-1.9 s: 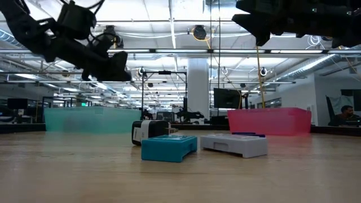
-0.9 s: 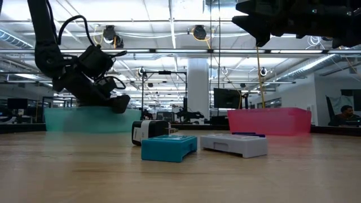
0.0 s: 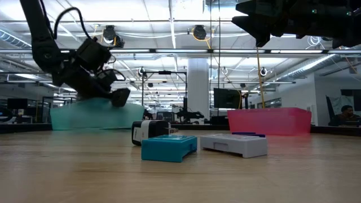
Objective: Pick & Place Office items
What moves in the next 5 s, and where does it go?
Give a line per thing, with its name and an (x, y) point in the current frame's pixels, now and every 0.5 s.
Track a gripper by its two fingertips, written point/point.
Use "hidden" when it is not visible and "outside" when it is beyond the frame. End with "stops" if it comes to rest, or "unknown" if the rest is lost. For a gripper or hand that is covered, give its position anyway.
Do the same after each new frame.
robot's left gripper: (118, 112)/(128, 111) (124, 90)/(131, 90) (139, 80)/(142, 76) (132, 109)/(136, 107) (128, 113)/(133, 112) (136, 107)/(139, 106) (139, 86)/(141, 84) (141, 60)/(143, 57) (140, 55)/(143, 47) stops
robot's right gripper: (235, 7)/(232, 18) (235, 8)/(232, 19) (235, 9)/(232, 20) (235, 9)/(232, 20) (235, 9)/(232, 20) (235, 12)/(231, 22) (201, 43)/(200, 49) (164, 105)/(169, 106) (165, 126)/(170, 125) (166, 125)/(168, 125) (166, 121)/(166, 121)

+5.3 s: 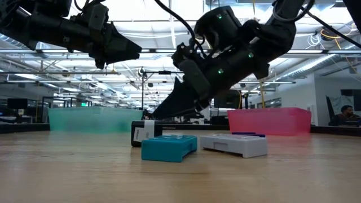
small yellow charger: hidden hidden hidden hidden (167, 76) (165, 53) (164, 51) (166, 52) (145, 57) (97, 87) hidden
purple charger: hidden hidden (142, 127) (137, 131) (135, 133) stops
robot's left gripper: (140, 55)/(142, 49) (140, 56)/(142, 48) (140, 56)/(142, 48) (140, 55)/(142, 49) (140, 55)/(143, 46) (142, 66)/(146, 43) (172, 57)/(177, 31) (176, 57)/(180, 43) (155, 63)/(158, 56) (103, 93)/(110, 91) (94, 119)/(101, 119)
robot's right gripper: (156, 105)/(159, 107) (149, 98)/(160, 104) (148, 116)/(157, 119) (154, 116)/(157, 116) (173, 69)/(175, 68) (169, 48)/(171, 45) (169, 47)/(170, 44) (170, 50)/(172, 47) (184, 50)/(189, 49) (222, 30)/(223, 37) (231, 26)/(231, 33)

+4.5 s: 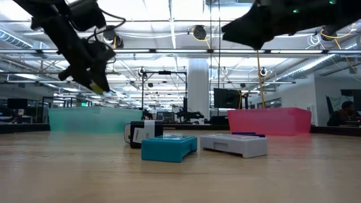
robot's left gripper: (103, 93)/(110, 91) (94, 119)/(101, 119) (93, 126)/(101, 125) (94, 125)/(104, 125) (112, 98)/(121, 96) (140, 45)/(143, 37) outside (135, 36)/(130, 22) (64, 109)/(69, 110) (59, 119)/(65, 120) (62, 120)/(68, 121)
robot's right gripper: (222, 30)/(223, 37) (231, 26)/(231, 33) (231, 26)/(231, 33) (231, 27)/(231, 34) (231, 28)/(231, 35) (231, 29)/(231, 36) (227, 33)/(226, 40) stops

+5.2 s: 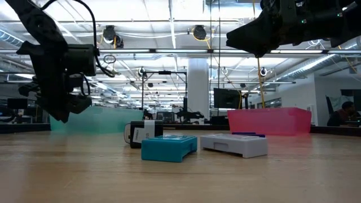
robot's left gripper: (62, 119)/(68, 121) (60, 120)/(65, 122) (76, 110)/(82, 109) (123, 32)/(121, 20) (141, 69)/(142, 56) (136, 125)/(152, 115) (96, 140)/(111, 139) (105, 120)/(118, 114) (128, 122)/(144, 114) (125, 131)/(142, 124) (126, 136)/(143, 131)
robot's right gripper: (227, 34)/(226, 41) (227, 37)/(227, 43) (230, 37)/(228, 45) (238, 23)/(232, 34) (246, 1)/(237, 16) (246, 3)/(238, 18) (246, 4)/(238, 18) (246, 5)/(238, 20) stops

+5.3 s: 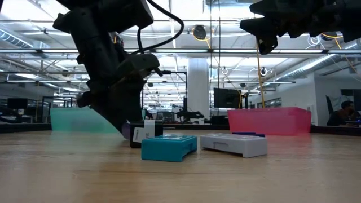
purple charger: (133, 130) (166, 82) (211, 0) (210, 0) (210, 0) (215, 0) (256, 8) (265, 13) (251, 15) (234, 15) (220, 16)
robot's left gripper: (130, 134)/(140, 131) (162, 89)/(171, 78) (211, 0)/outside (211, 7)/outside (211, 5)/outside (211, 9)/outside outside outside outside (213, 11)/outside (215, 15)/outside
robot's right gripper: (246, 7)/(238, 21) (244, 9)/(237, 22) (217, 20)/(216, 24) outside/(212, 0) outside/(212, 0) outside (275, 7)/(263, 22) (265, 9)/(253, 24) (239, 4)/(230, 16) (223, 4)/(218, 13) (219, 15)/(215, 23)

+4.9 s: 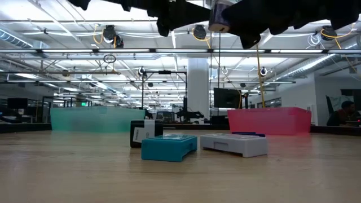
purple charger: (221, 15) (218, 19) (216, 20) (216, 19) (214, 14) (210, 14) (194, 12) (178, 9) (138, 49) (112, 82) (104, 95)
robot's left gripper: (214, 13)/outside (216, 18)/outside (219, 25)/(230, 8) (217, 24)/(227, 8) (212, 15)/outside (211, 20)/(221, 3) (214, 21)/(219, 12) (186, 10)/(190, 4) (132, 50)/(137, 47) (110, 82)/(115, 81) (105, 97)/(110, 96)
robot's right gripper: (220, 12)/(216, 21) (218, 15)/(214, 23) (216, 16)/(212, 23) (216, 15)/(213, 23) (215, 10)/(212, 18) (215, 10)/(212, 18) (215, 12)/(212, 20) (221, 2)/(214, 22) stops

